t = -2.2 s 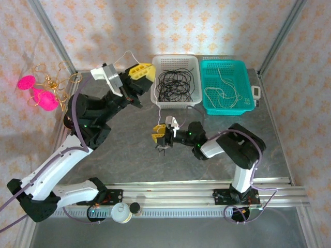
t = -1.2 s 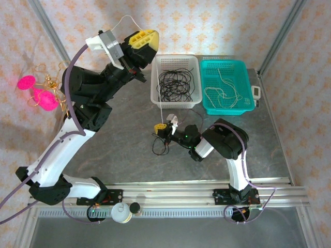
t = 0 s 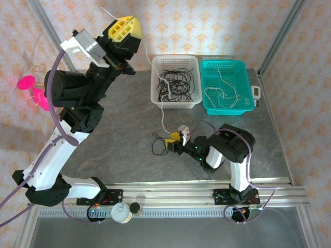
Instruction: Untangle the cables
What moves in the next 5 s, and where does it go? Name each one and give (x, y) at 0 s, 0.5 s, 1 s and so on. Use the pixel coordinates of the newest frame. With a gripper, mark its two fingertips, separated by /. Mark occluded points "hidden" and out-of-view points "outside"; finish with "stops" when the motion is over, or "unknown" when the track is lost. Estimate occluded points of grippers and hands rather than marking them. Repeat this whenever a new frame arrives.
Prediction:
white cable: (155, 70) (157, 96) (168, 93) (166, 107) (176, 103) (212, 78) (226, 81) (225, 87) (224, 92) stops
robot's left gripper: (134, 17)/(134, 17) (152, 37)/(152, 37) (164, 56)/(164, 56) (172, 60)/(172, 60) (162, 67)/(173, 78) (154, 96)/(164, 105) (152, 106)/(162, 112) (152, 109)/(162, 114) (150, 116)/(161, 118) (139, 126)/(151, 125) (144, 137)/(156, 136)
robot's right gripper: (166, 140)/(170, 135) (174, 126)/(182, 117) (174, 105)/(180, 93) (164, 98)/(167, 93) (182, 76)/(182, 76) (238, 36)/(238, 36) (232, 62)/(232, 62) (223, 91)/(229, 92) (223, 92)/(231, 95) (189, 127)/(197, 126) (186, 125)/(194, 125)

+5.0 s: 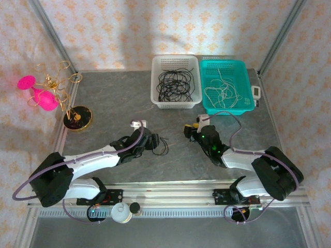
black cable: (160, 144) (160, 144) (160, 144) (160, 144) (160, 142) (161, 135) (162, 126) (165, 117) (170, 111) (170, 102) (170, 97)
robot's left gripper: (144, 137)/(156, 136) (147, 137)/(159, 137) (145, 137)/(157, 137) (144, 138)/(155, 138) (148, 136)/(159, 137) (156, 124)/(167, 131) (169, 119)/(177, 130) (175, 120)/(177, 123) (177, 122)/(177, 122) (172, 126)/(176, 133) (169, 120)/(175, 130)
robot's right gripper: (186, 126)/(194, 125) (181, 130)/(188, 128) (168, 143)/(172, 138) (164, 141)/(166, 138) (165, 136)/(165, 136) (168, 121)/(168, 121) (169, 105)/(169, 105) (177, 94)/(177, 94) (184, 81)/(184, 80) (184, 74)/(184, 74) (185, 74)/(185, 74)

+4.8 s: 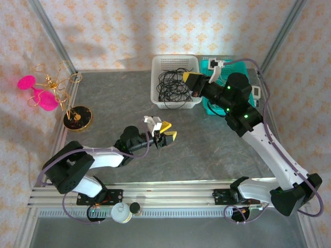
black cable: (171, 94) (170, 102) (172, 96) (175, 91) (177, 85) (175, 83) (174, 83) (173, 83) (171, 80) (169, 76) (167, 72)
robot's left gripper: (171, 125)/(176, 132) (168, 114)/(176, 129) (174, 102)/(182, 116) (178, 104)/(185, 115) (184, 112)/(184, 112) (176, 115)/(181, 124) (170, 117)/(177, 129) (182, 104)/(191, 118) (183, 111)/(183, 111) (175, 114)/(175, 114) (163, 71)/(163, 71)
robot's right gripper: (185, 74)/(185, 74) (184, 74)/(185, 74) (184, 73)/(185, 73) (189, 59)/(189, 58) (189, 57)/(189, 57) (189, 56)/(190, 56) (187, 57)/(187, 57) (187, 58)/(187, 58) (197, 42)/(197, 42) (217, 36)/(218, 36) (205, 71)/(218, 71)

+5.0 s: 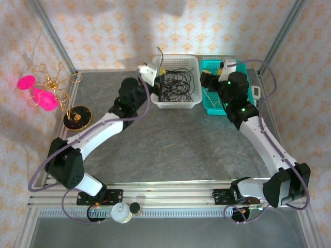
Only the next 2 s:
black cable: (167, 72) (172, 78) (177, 84) stops
robot's left gripper: (163, 70)/(163, 70) (173, 60)/(174, 60) (174, 78)/(185, 82) (163, 77)/(180, 81) (142, 100)/(161, 104)
robot's right gripper: (205, 71)/(218, 71) (221, 106)/(231, 110) (231, 118)/(244, 123) (224, 117)/(238, 118) (220, 115)/(238, 117)

